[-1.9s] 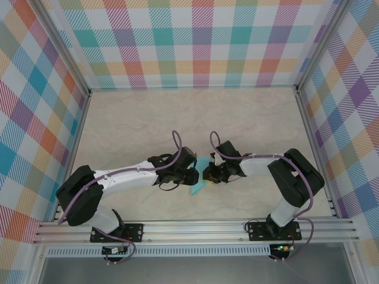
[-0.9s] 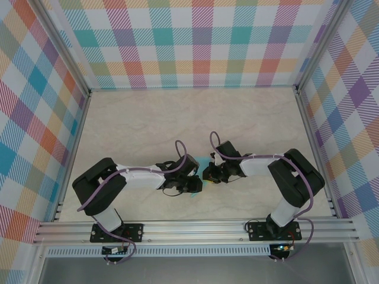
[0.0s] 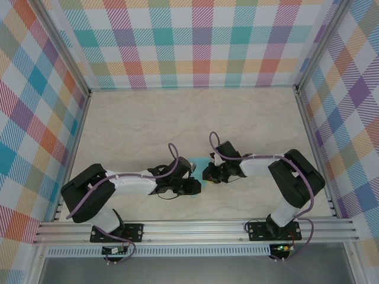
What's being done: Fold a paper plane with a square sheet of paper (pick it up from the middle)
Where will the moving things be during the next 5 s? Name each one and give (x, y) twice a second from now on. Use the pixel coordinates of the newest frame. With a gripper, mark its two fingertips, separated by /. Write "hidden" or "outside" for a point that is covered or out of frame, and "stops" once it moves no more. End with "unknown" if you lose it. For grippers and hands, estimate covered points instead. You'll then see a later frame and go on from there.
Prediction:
robot's left gripper: (196, 190)/(200, 190) (199, 194)/(202, 193) (199, 194)/(203, 193) (199, 194)/(202, 194) (199, 195)/(202, 194) (200, 195)/(202, 194) (203, 195)/(205, 195) (203, 195)/(208, 195) (203, 196)/(208, 195) (203, 196)/(207, 196) (203, 198)/(204, 198)
robot's right gripper: (203, 180)/(204, 180) (204, 180)/(205, 180) (203, 181)/(205, 181) (202, 184)/(203, 185) (208, 177)/(210, 178) (215, 169)/(217, 171) (204, 183)/(206, 184) stops

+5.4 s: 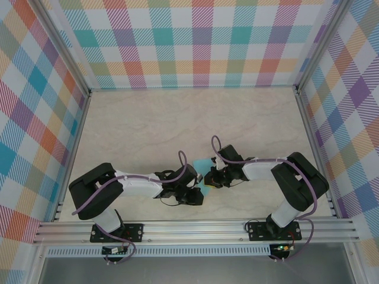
robot's left gripper: (200, 203)/(202, 203) (199, 198)/(201, 198) (201, 196)/(202, 196) (204, 199)/(205, 199) (205, 199)/(206, 199) (205, 199)/(205, 199) (202, 202)/(203, 202) (188, 197)/(193, 198) (194, 190)/(198, 191) (192, 185)/(195, 185) (201, 191)/(204, 192)
robot's right gripper: (205, 184)/(206, 185) (205, 184)/(206, 185) (205, 184)/(206, 185) (209, 184)/(211, 184) (209, 184)/(210, 185) (213, 181)/(215, 182) (221, 172)/(224, 174) (221, 178)/(227, 181) (216, 184)/(222, 187) (213, 185)/(220, 189) (212, 184)/(217, 187)

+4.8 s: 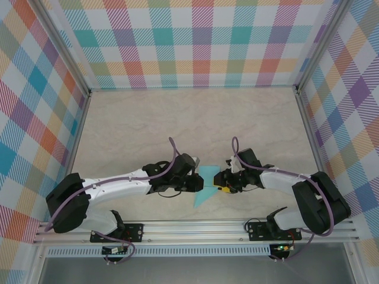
robot's left gripper: (199, 185)/(202, 185) (200, 192)/(201, 192) (201, 191)/(203, 191) (194, 195)/(202, 198) (197, 194)/(206, 198) (194, 194)/(201, 197) (195, 195)/(199, 196) (194, 196)/(196, 197) (191, 195)/(193, 195) (195, 195)/(197, 196) (197, 197)/(198, 197)
robot's right gripper: (212, 185)/(218, 188) (211, 183)/(217, 187) (209, 183)/(212, 185) (208, 182)/(210, 183) (207, 182)/(210, 183) (206, 180)/(209, 181) (206, 180)/(209, 181) (209, 177)/(214, 179) (209, 174)/(214, 176) (201, 182)/(205, 183) (198, 181)/(201, 182)

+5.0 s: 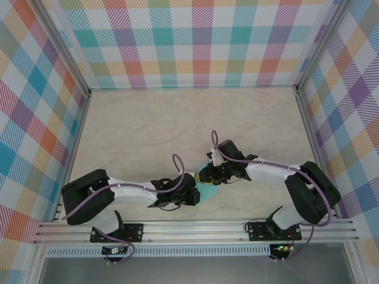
robot's left gripper: (197, 197)/(198, 197) (196, 195)/(199, 196) (195, 195)/(197, 196) (196, 196)/(196, 196) (196, 196)/(196, 196) (197, 196)/(197, 196) (193, 197)/(194, 197) (194, 196)/(194, 196) (194, 196)/(194, 196) (193, 196)/(194, 196) (186, 194)/(193, 194)
robot's right gripper: (198, 181)/(201, 182) (197, 179)/(199, 180) (197, 178)/(200, 178) (198, 177)/(202, 178) (195, 177)/(198, 178) (195, 177)/(198, 178) (197, 178)/(201, 179) (196, 177)/(200, 178) (196, 172)/(201, 174) (195, 178)/(199, 179) (195, 179)/(199, 180)

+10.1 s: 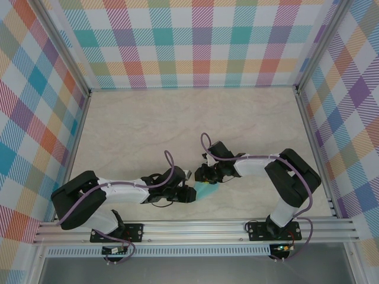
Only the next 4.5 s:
robot's left gripper: (190, 196)/(195, 197) (196, 194)/(197, 194) (196, 194)/(197, 194) (197, 196)/(197, 196) (191, 200)/(196, 201) (190, 193)/(194, 193) (196, 200)/(199, 200) (199, 204)/(200, 204) (188, 195)/(197, 196) (193, 197)/(202, 198)

